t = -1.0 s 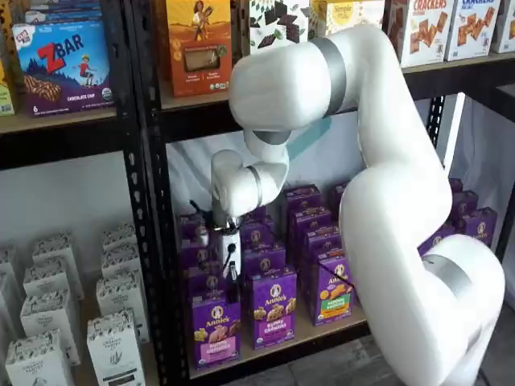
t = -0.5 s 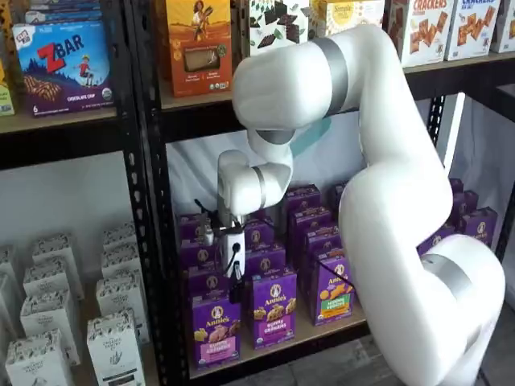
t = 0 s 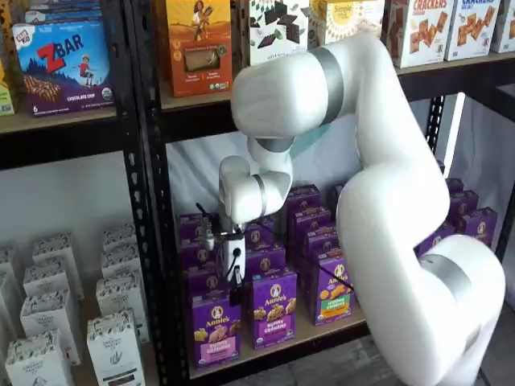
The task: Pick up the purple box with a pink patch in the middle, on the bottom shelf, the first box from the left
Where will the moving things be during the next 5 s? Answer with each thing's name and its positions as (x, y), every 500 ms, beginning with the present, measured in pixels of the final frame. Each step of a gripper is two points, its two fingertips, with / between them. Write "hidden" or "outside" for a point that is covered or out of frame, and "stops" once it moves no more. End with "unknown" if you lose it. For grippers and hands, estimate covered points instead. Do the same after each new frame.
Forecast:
robot gripper: (235, 305)/(225, 283) (236, 311)/(225, 289) (236, 315)/(225, 293) (236, 317)/(224, 295) (235, 318)/(224, 296) (235, 318)/(224, 296) (234, 319)/(223, 296) (233, 319)/(222, 297) (231, 319)/(220, 298) (229, 321)/(220, 299) (229, 318)/(222, 305)

